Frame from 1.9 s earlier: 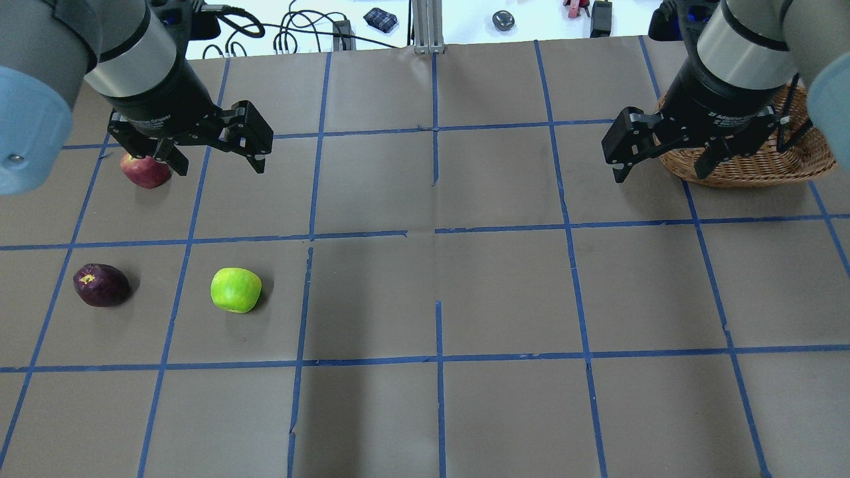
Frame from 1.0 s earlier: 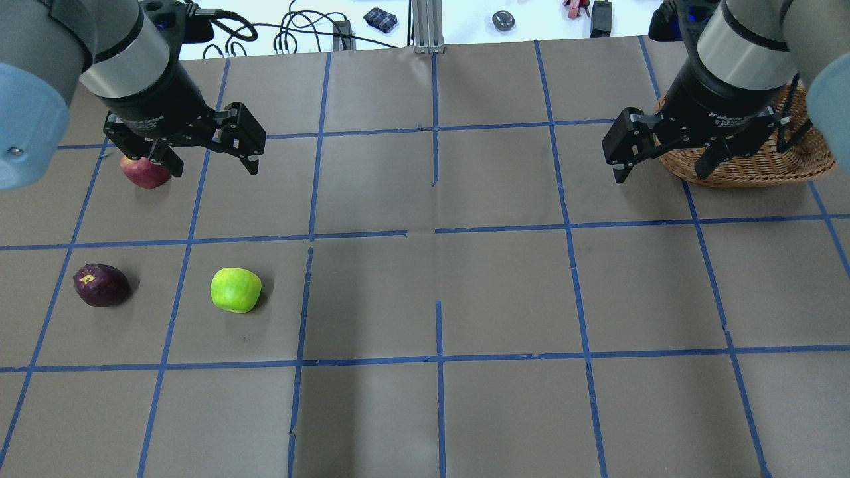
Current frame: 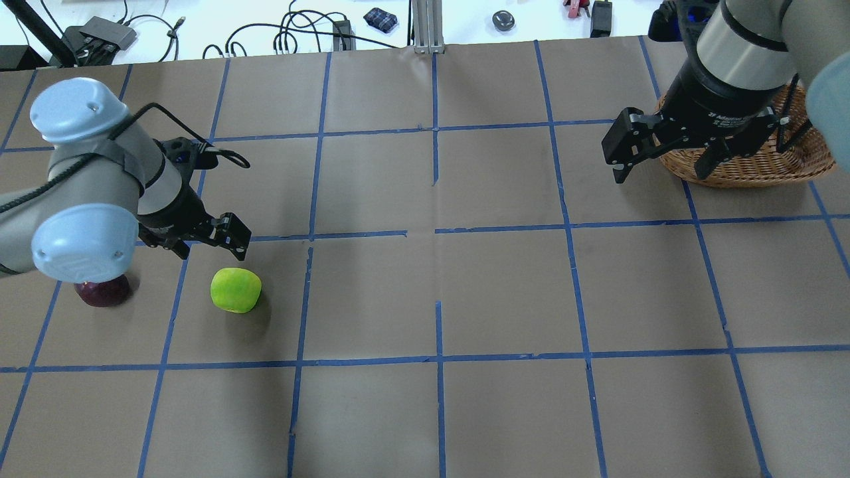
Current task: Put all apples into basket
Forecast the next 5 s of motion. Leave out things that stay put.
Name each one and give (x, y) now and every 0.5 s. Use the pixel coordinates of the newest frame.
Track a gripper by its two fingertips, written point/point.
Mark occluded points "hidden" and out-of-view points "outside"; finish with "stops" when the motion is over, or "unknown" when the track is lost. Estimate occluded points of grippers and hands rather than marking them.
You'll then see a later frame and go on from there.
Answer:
green apple: (235, 289) (235, 290) (235, 291) (236, 275) (271, 250) (346, 228) (401, 222) (428, 227) (436, 226) stops
robot's left gripper: (197, 262)/(248, 263) (213, 276)/(259, 281) (215, 280)/(261, 285) (218, 278)/(259, 281) (246, 248)/(288, 235) (325, 232)/(363, 210) (383, 228)/(418, 203) (408, 235)/(441, 210) (402, 230)/(442, 204) (323, 207)/(370, 188) (192, 197)/(246, 193)
robot's right gripper: (619, 177)/(694, 173) (619, 177)/(694, 174) (619, 177)/(694, 173) (619, 177)/(694, 174) (619, 184)/(694, 181) (621, 183)/(695, 180) (618, 181)/(691, 179) (611, 187)/(680, 185) (605, 179)/(672, 177) (559, 171)/(619, 168) (479, 182)/(530, 173)

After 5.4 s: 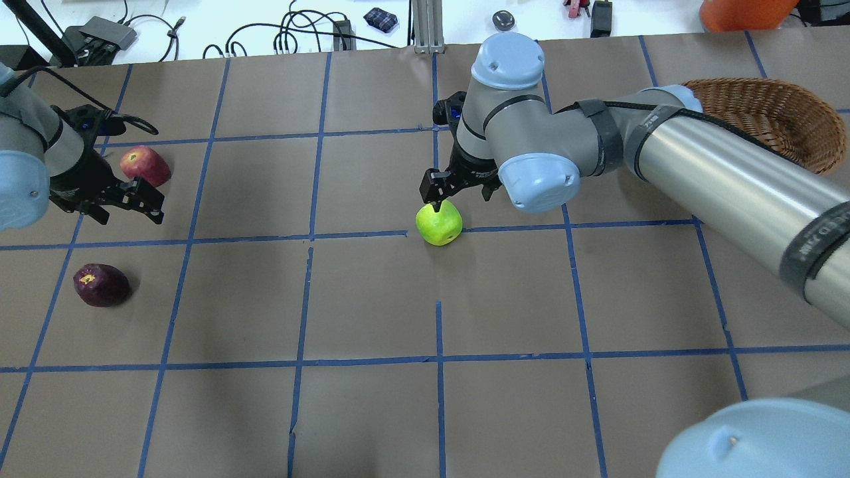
green apple: (438, 223) (439, 223) (441, 224) (445, 218) (498, 174) (621, 131) (749, 111) (803, 126) stops
dark purple apple: (101, 284) (101, 284) (101, 284) (101, 284) (107, 280) (160, 259) (244, 236) (338, 224) (409, 227) (424, 228) (432, 228)
robot's left gripper: (110, 221)/(160, 220) (77, 251)/(122, 257) (70, 269)/(111, 276) (87, 279)/(126, 285) (92, 278)/(127, 282) (140, 254)/(179, 254) (224, 237)/(266, 229) (318, 228)/(357, 211) (395, 234)/(430, 213) (414, 240)/(447, 217) (387, 222)/(428, 197)
robot's right gripper: (437, 208)/(483, 198) (422, 222)/(466, 214) (419, 228)/(461, 220) (422, 224)/(460, 217) (452, 186)/(493, 181) (612, 106)/(658, 111) (724, 108)/(771, 110) (780, 128)/(825, 122) (782, 129)/(831, 122) (782, 118)/(833, 110) (740, 106)/(792, 96)

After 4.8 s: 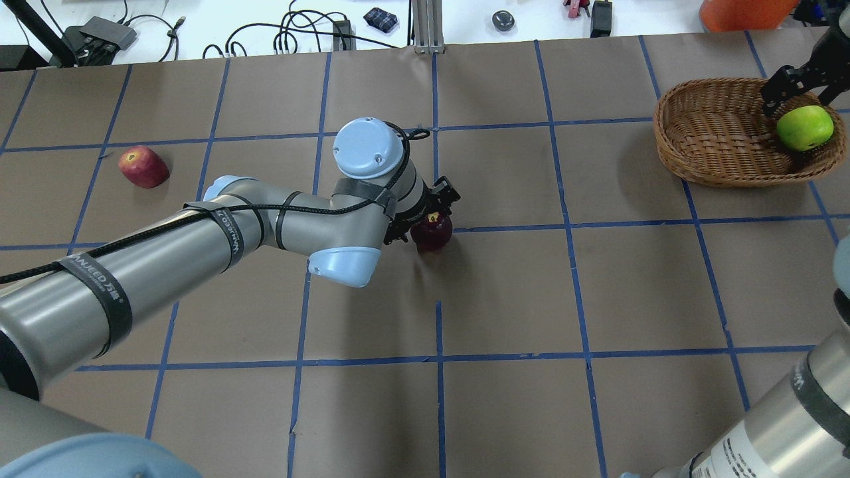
dark purple apple: (432, 228) (432, 228) (432, 228) (432, 228) (432, 228) (432, 228) (432, 228) (433, 220) (458, 187) (564, 165) (669, 143)
robot's left gripper: (406, 236)/(445, 210) (349, 204)/(393, 179) (235, 177)/(283, 161) (156, 137)/(204, 133) (115, 131)/(160, 133) (110, 153)/(152, 153) (106, 148)/(148, 150) (110, 163)/(148, 166) (116, 169)/(152, 170) stops
robot's right gripper: (769, 110)/(821, 101) (686, 103)/(739, 94) (524, 119)/(578, 118) (433, 174)/(486, 180) (401, 203)/(449, 211) (408, 216)/(455, 224) (412, 227)/(458, 235) (413, 221)/(449, 227) (440, 173)/(478, 182) (584, 102)/(627, 107) (719, 100)/(762, 98)

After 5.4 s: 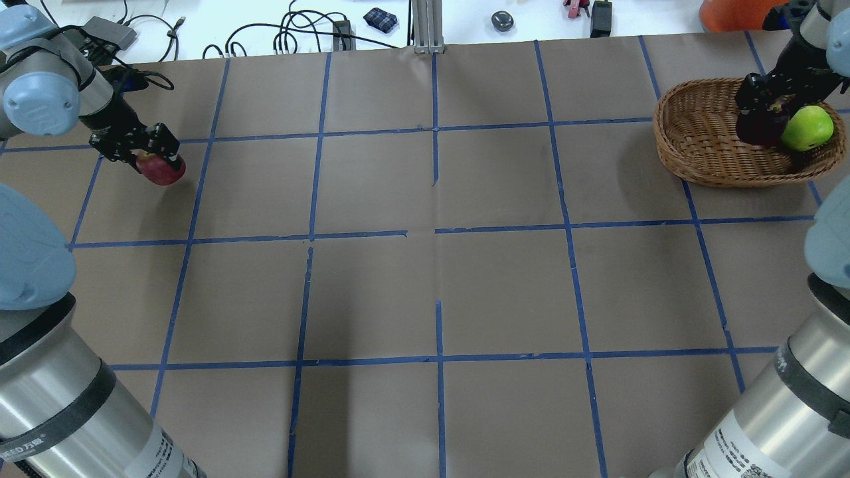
red apple: (161, 165) (221, 170) (284, 176) (381, 185) (421, 207) (427, 222) stops
robot's left gripper: (145, 170)/(177, 167) (190, 185)/(226, 177) (263, 186)/(300, 174) (360, 193)/(397, 179) (409, 223)/(444, 208) (406, 232)/(448, 213) (387, 214)/(435, 197) (317, 202)/(376, 190) (230, 203)/(298, 186) (214, 188)/(283, 176) (212, 181)/(280, 177)
robot's right gripper: (745, 119)/(785, 115) (736, 132)/(774, 129) (736, 136)/(774, 132) (736, 129)/(783, 125) (733, 114)/(786, 111) (676, 110)/(729, 106) (618, 110)/(671, 105) (521, 126)/(575, 126) (452, 173)/(505, 179) (408, 203)/(456, 213) (403, 216)/(448, 227)

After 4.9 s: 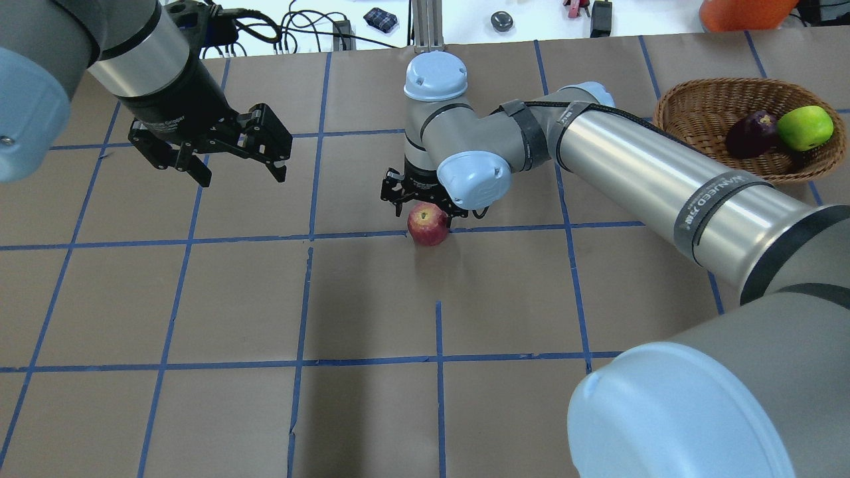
red apple: (428, 223) (428, 222) (432, 214) (473, 163) (636, 100) (703, 106) (714, 122) (711, 129) (704, 129) stops
robot's right gripper: (402, 214)/(448, 225) (406, 224)/(449, 233) (412, 217)/(449, 224) (480, 140)/(523, 151) (620, 98)/(667, 102) (684, 109)/(728, 108) (693, 127)/(734, 127) (691, 133)/(731, 134) (692, 127)/(742, 127) (696, 98)/(757, 96) (635, 115)/(709, 111)

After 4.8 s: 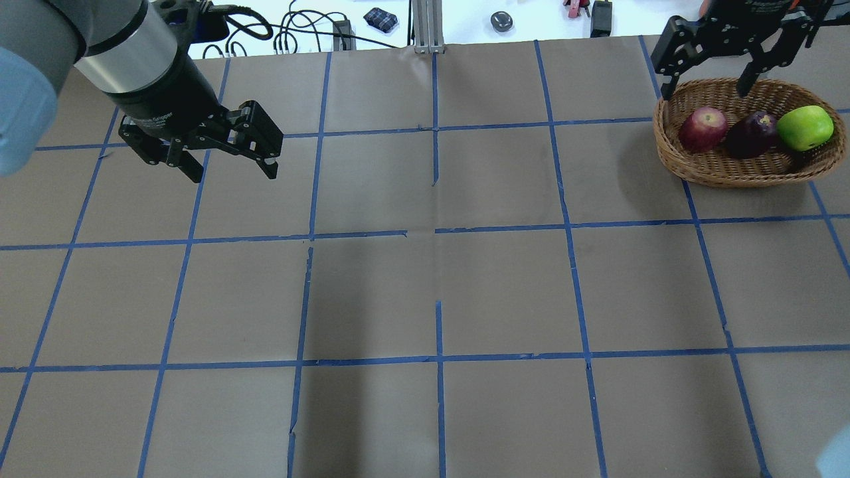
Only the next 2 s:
robot's right gripper: (668, 97)/(737, 93) (622, 149)/(698, 144) (607, 166)/(679, 163) stops

